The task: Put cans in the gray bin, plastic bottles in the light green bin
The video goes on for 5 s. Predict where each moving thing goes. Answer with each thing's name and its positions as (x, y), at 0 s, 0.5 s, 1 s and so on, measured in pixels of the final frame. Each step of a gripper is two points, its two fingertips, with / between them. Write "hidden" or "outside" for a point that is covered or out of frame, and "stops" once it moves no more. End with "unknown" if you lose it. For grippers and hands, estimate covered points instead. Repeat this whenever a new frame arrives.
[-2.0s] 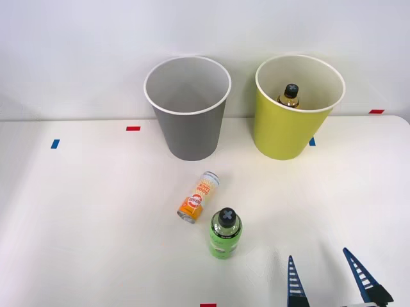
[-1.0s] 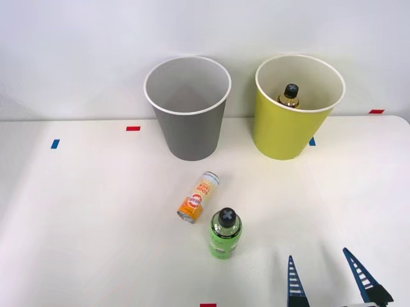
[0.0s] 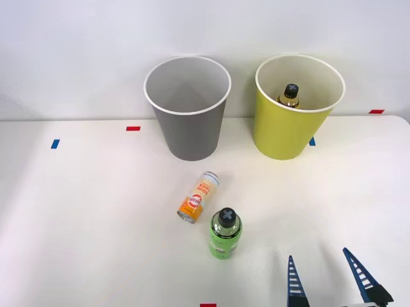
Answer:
robot's right gripper: (293, 258)/(343, 252) (293, 258)/(343, 252) (292, 263)/(341, 256) (285, 268)/(332, 255) (269, 278)/(317, 256) (251, 276)/(296, 252) (229, 260)/(273, 233) (214, 242)/(257, 217) (197, 231)/(237, 205) (192, 228)/(232, 203) (204, 221)/(219, 211)

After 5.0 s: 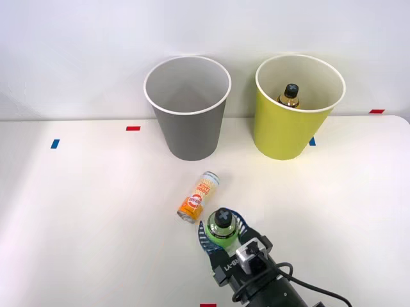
green-labeled plastic bottle: (222, 235) (224, 228) (227, 206) (245, 135) (269, 76) (289, 37) (307, 18) (310, 23) (305, 40) (288, 93) (288, 100)
amber bottle with black cap: (284, 114) (284, 114) (284, 114) (284, 114) hidden (284, 114) (284, 114) (284, 114) (285, 117) (288, 124) (289, 123)
robot's right gripper: (204, 221)/(219, 211) (211, 215)/(220, 210) (214, 193)/(223, 189) (235, 120)/(244, 118) (259, 55)/(269, 54) (281, 12)/(290, 12) outside (305, 5)/(313, 5) (299, 7)/(319, 5) (289, 5)/(326, 5) (287, 7)/(327, 3)

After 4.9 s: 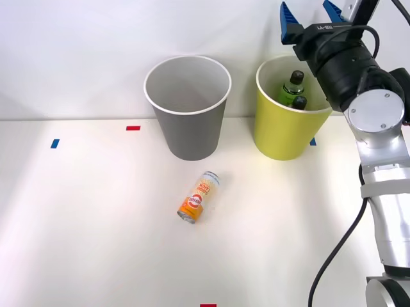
robot's right gripper: (286, 4)/(325, 3) (298, 51)/(339, 52) (306, 123)/(346, 127) (305, 164)/(351, 163) (310, 197)/(357, 192) (309, 216)/(352, 215) (286, 230)/(325, 225) (269, 248)/(307, 237) (261, 257)/(300, 242) (269, 264)/(310, 252) (270, 264)/(310, 252)

